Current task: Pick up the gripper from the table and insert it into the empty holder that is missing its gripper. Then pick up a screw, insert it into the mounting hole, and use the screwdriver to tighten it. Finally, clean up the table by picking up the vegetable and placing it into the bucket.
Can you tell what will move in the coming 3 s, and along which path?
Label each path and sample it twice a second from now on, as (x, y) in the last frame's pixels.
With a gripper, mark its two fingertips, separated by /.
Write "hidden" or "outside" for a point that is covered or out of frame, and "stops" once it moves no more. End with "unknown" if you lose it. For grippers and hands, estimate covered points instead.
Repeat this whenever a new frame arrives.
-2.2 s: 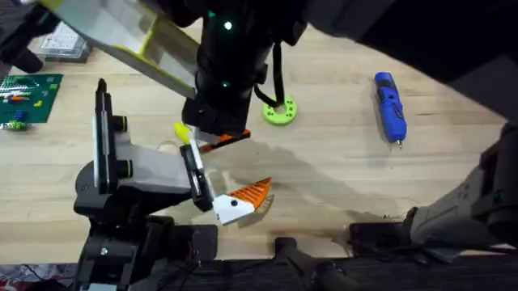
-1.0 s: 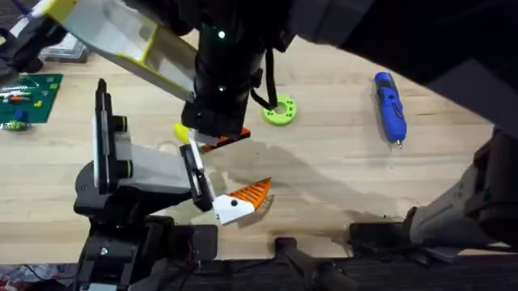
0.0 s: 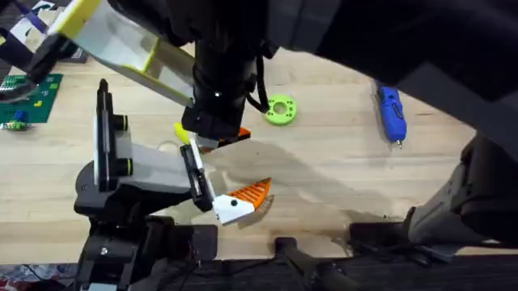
orange and white gripper finger: (219, 138) (219, 138) (219, 138) (219, 138) (219, 138) (223, 146) (227, 157)
left gripper: (271, 177)/(250, 135) (271, 177)/(250, 135) (271, 177)/(250, 135) (271, 177)/(250, 135) (271, 177)/(250, 135) (267, 169)/(254, 144) (261, 158)/(260, 154)
right gripper: (207, 147)/(210, 137) (207, 147)/(210, 137) (206, 157)/(212, 131) (215, 163)/(224, 127) (230, 163)/(242, 126) (238, 164)/(251, 127) (245, 164)/(259, 128)

